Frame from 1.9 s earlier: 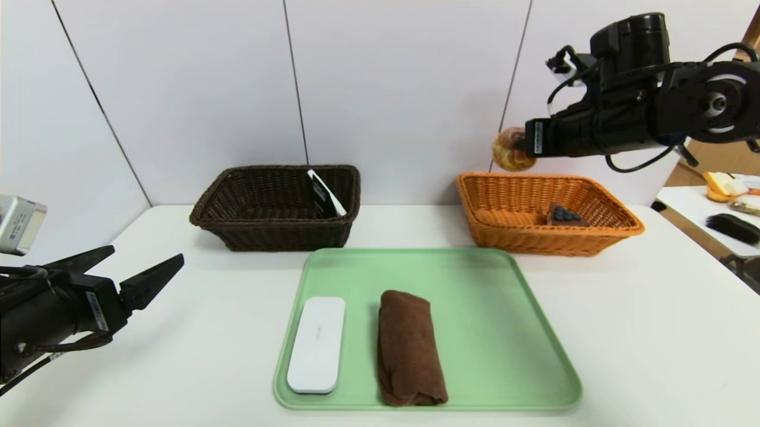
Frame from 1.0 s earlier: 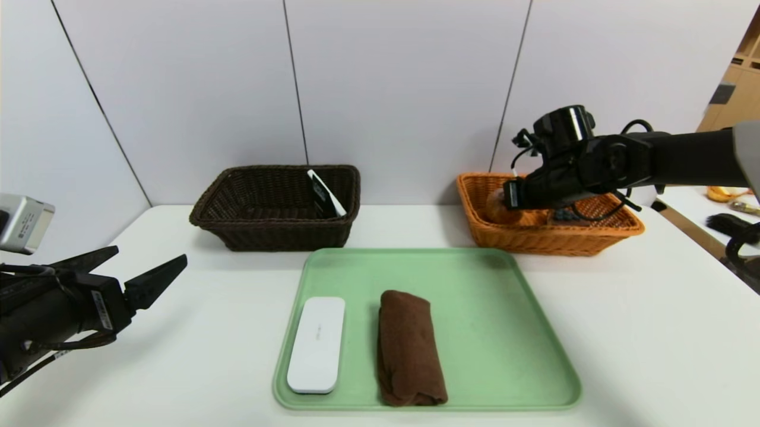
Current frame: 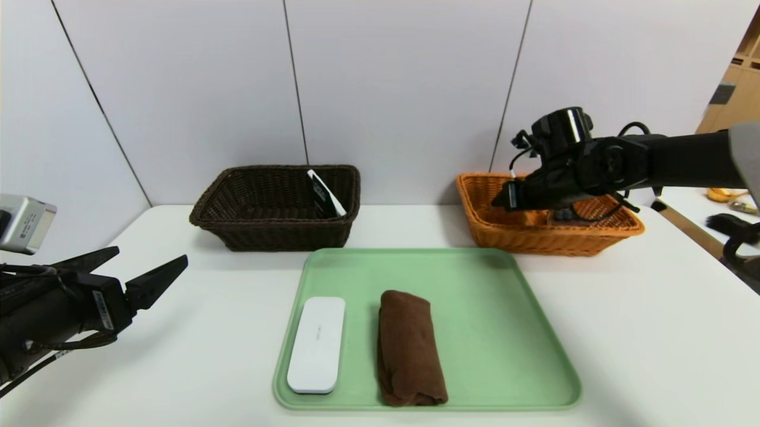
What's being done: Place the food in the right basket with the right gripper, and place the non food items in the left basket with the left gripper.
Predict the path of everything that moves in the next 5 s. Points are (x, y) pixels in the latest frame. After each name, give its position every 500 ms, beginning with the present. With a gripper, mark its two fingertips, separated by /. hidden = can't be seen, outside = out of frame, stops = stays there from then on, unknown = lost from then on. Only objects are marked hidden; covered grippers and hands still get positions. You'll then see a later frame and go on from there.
robot's left gripper: (118, 256)/(181, 263) (118, 256)/(180, 263) (122, 256)/(184, 265) (172, 263)/(228, 284) (250, 232)/(303, 252) (284, 267)/(347, 274) (277, 322)/(343, 333) (296, 335)/(360, 345) (304, 337)/(366, 347) (300, 328)/(363, 339) (290, 313)/(353, 327)
robot's right gripper: (500, 203)/(534, 201) (512, 167)/(556, 164) (566, 130)/(625, 129) (631, 215)/(702, 213) (645, 256)/(719, 254) (642, 259)/(715, 258) (637, 261)/(708, 260) (634, 262)/(705, 262) (634, 263)/(705, 262) (631, 268)/(702, 266) (630, 269)/(700, 268)

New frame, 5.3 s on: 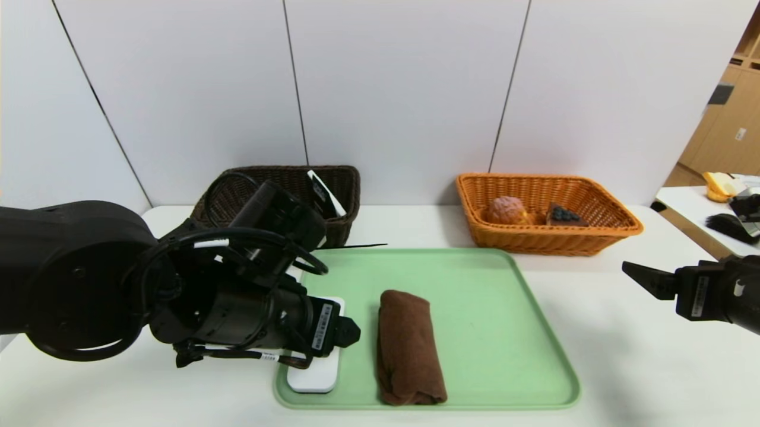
white rectangular case: (317, 344) (317, 344) (317, 344) (318, 344) (324, 346) (323, 325) (302, 252) (265, 193) (261, 188) (257, 183) (261, 191)
robot's left gripper: (290, 319)/(353, 333) (294, 331)/(355, 346) (300, 337)/(358, 352) (300, 337)/(358, 352) (311, 340)/(345, 350) (311, 325)/(344, 338) (285, 243)/(319, 251) (252, 192)/(284, 195) (248, 187)/(278, 188) (247, 185)/(276, 186) (245, 185)/(273, 185)
robot's right gripper: (631, 269)/(701, 267) (630, 269)/(700, 266) (628, 268)/(698, 265) (628, 271)/(697, 267) (629, 272)/(698, 269) (630, 272)/(700, 270) (629, 273)/(698, 271) (624, 270)/(693, 267) (616, 256)/(683, 254) (602, 243)/(665, 241) (600, 251)/(662, 250)

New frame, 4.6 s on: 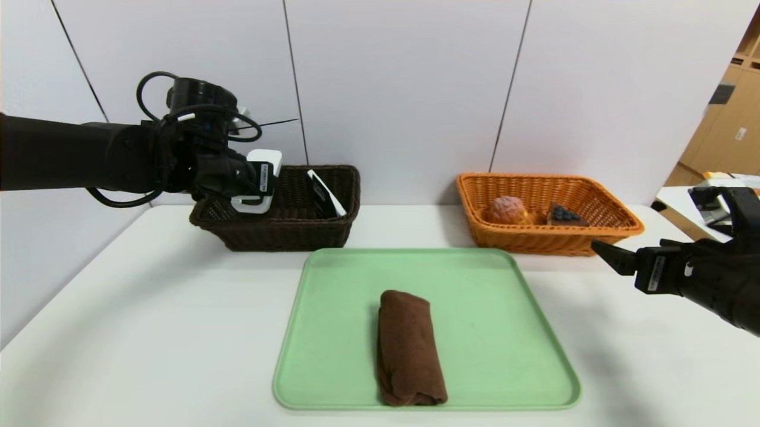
white rectangular case: (256, 181) (262, 194) (267, 206) (271, 216) hidden (271, 216) (271, 216) (271, 216) hidden hidden hidden
rolled brown towel: (410, 350) (410, 350) (410, 350) (410, 350) (410, 350) (410, 350) (410, 350) (405, 340) (383, 293) (360, 246) (324, 205)
robot's left gripper: (246, 184)/(275, 184) (245, 188)/(273, 187) (238, 184)/(276, 184) (259, 160)/(305, 160) (334, 220)/(393, 224) (343, 295)/(408, 309) (360, 311)/(423, 322) (373, 321)/(431, 333) (392, 326)/(410, 330) (391, 289)/(405, 291) (288, 163)/(301, 164)

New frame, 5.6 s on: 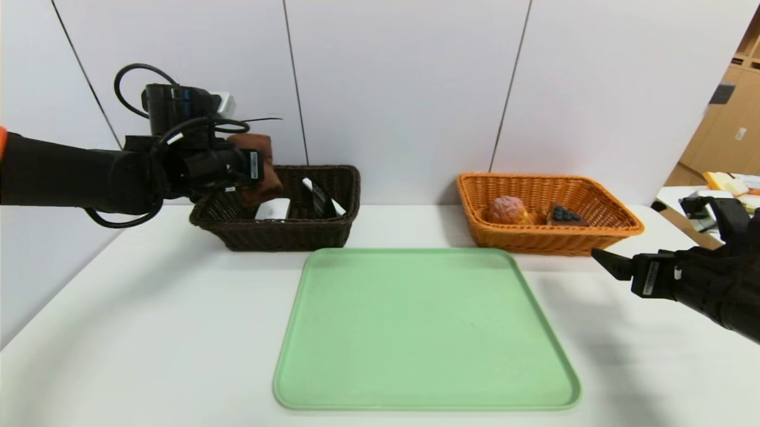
rolled brown towel: (254, 170) (246, 180) (246, 185) stops
robot's left gripper: (246, 160)/(257, 161) (240, 170)/(250, 171) (241, 176)/(251, 177) (235, 173)/(257, 175) (225, 169)/(262, 172) (212, 146)/(256, 149) (170, 142)/(225, 144) (105, 174)/(175, 181) (5, 233)/(98, 244) outside/(84, 328) outside/(82, 379)
robot's right gripper: (600, 255)/(661, 255) (598, 254)/(658, 255) (594, 255)/(653, 255) (594, 252)/(652, 252) (594, 250)/(653, 250) (594, 248)/(654, 248) (607, 215)/(668, 215) (649, 197)/(723, 191) (749, 227)/outside outside outside

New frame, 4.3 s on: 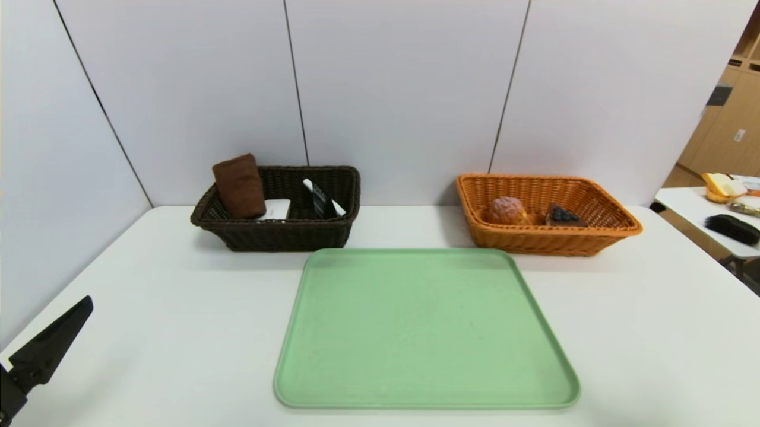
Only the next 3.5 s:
robot's left gripper: outside/(86, 303) outside/(84, 364) outside/(67, 416) outside outside outside outside outside

